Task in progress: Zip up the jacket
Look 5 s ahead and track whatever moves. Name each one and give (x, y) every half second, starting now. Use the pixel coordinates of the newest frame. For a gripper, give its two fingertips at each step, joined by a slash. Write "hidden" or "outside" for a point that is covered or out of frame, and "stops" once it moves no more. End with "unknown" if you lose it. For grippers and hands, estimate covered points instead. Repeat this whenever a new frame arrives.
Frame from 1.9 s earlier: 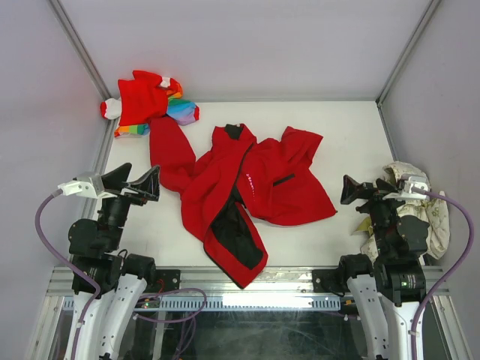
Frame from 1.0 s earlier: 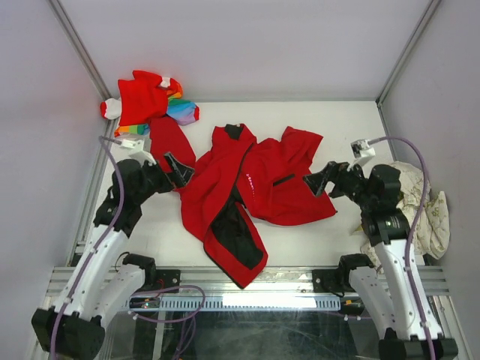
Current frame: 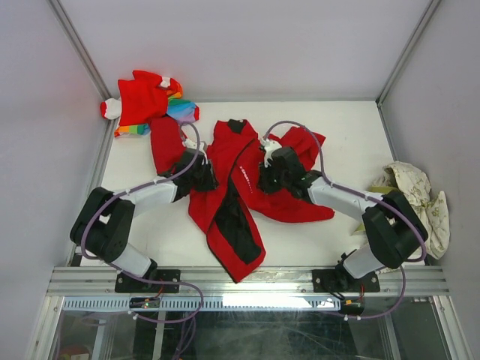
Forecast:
red jacket with black lining: (237, 182) (241, 149) (239, 158) (237, 164) stops
robot's left gripper: (213, 184)/(218, 184) (200, 109)/(200, 109) (197, 122)/(219, 118) (197, 179)/(218, 173) (183, 205)/(200, 192) (182, 205)/(199, 191) (200, 198)/(217, 189) (218, 200)/(233, 192) (229, 196)/(243, 187) (232, 196)/(246, 188) (228, 201)/(242, 194)
robot's right gripper: (257, 185)/(257, 185) (258, 134)/(258, 134) (245, 146)/(254, 146) (238, 192)/(255, 183) (229, 227)/(246, 208) (241, 212)/(249, 204) (244, 187)/(244, 187) (245, 202)/(249, 201) (261, 203)/(270, 201) (272, 207)/(273, 207) (244, 207)/(244, 207)

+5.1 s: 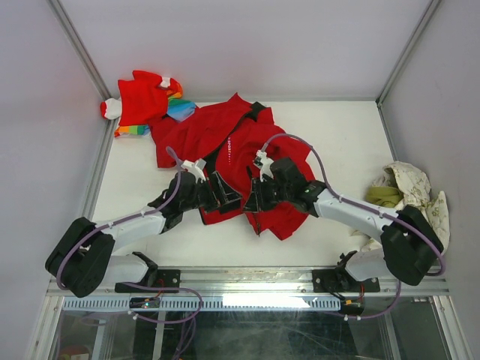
robot's left gripper: (227, 203)/(241, 196) (230, 210)/(245, 202) (232, 214)/(246, 208) (233, 220)/(243, 216) (236, 221)/(243, 218) (241, 228)/(248, 225) (250, 229)/(251, 228) (250, 221)/(250, 221) (246, 215)/(246, 215) stops
robot's right gripper: (243, 209)/(245, 209) (256, 216)/(258, 215) (249, 225)/(249, 225) (248, 225)/(248, 225) (250, 214)/(250, 214) (249, 215)/(249, 215) (249, 215)/(249, 215) (256, 212)/(257, 212) (252, 207)/(260, 207) (250, 215)/(259, 216) (246, 216)/(249, 215)

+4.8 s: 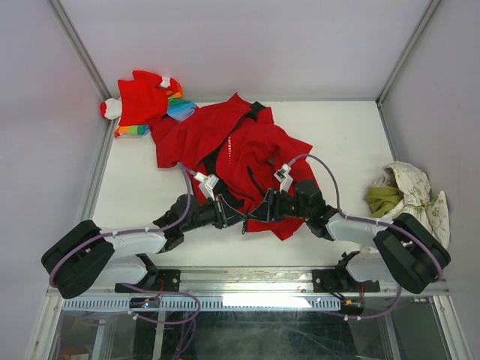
robot's left gripper: (246, 216)/(246, 216) (244, 215)/(244, 215) (237, 213)/(242, 214) (241, 219)/(246, 220) (243, 221)/(246, 221) (245, 222)/(245, 222) (245, 223)/(245, 223) (240, 227)/(242, 227) (235, 201)/(239, 203) (243, 200)/(246, 202) (247, 204)/(247, 204)
robot's right gripper: (247, 216)/(252, 216) (245, 216)/(245, 216) (245, 210)/(245, 210) (246, 208)/(246, 208) (246, 206)/(246, 206) (245, 204)/(245, 204) (245, 199)/(245, 199) (247, 188)/(247, 188) (248, 195)/(248, 195) stops

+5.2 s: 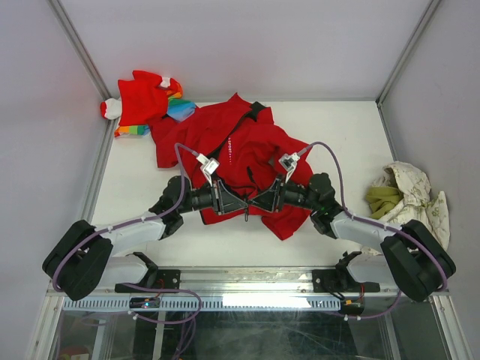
robot's left gripper: (247, 203)/(247, 203) (246, 204)/(246, 204) (247, 205)/(247, 205) (242, 202)/(244, 204) (205, 206)/(220, 202) (184, 201)/(199, 192) (198, 195)/(202, 193) (172, 149)/(172, 149) (155, 117)/(155, 116) (224, 186)/(229, 187) (228, 187)/(244, 188)
robot's right gripper: (248, 201)/(249, 199) (248, 210)/(251, 203) (247, 209)/(249, 206) (248, 208)/(248, 208) (253, 201)/(253, 201) (256, 203)/(256, 203) (257, 203)/(257, 203) (259, 190)/(259, 190) (264, 173)/(264, 173) (267, 190)/(267, 190) (268, 193)/(268, 193)

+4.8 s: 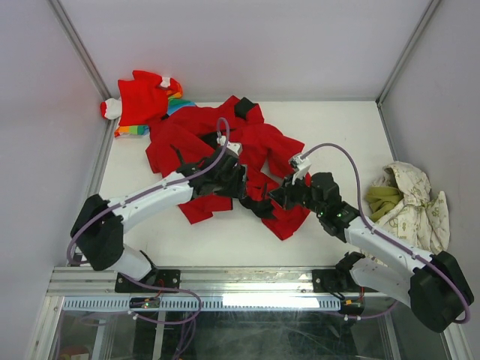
robot's left gripper: (232, 192)/(246, 194) (214, 199)/(234, 198) (212, 208)/(230, 207) (210, 216)/(228, 216) (209, 215)/(225, 215) (209, 216)/(228, 216) (214, 215)/(228, 217) (220, 215)/(220, 215) (231, 200)/(231, 200) (234, 190)/(235, 190) (237, 188)/(237, 188)
robot's right gripper: (268, 192)/(268, 192) (268, 194)/(268, 194) (267, 196)/(267, 196) (266, 196)/(266, 196) (266, 197)/(266, 197) (266, 198)/(266, 198) (265, 198)/(265, 198) (264, 200)/(264, 200) (258, 195)/(258, 195) (252, 198)/(252, 198) (248, 198)/(248, 198)

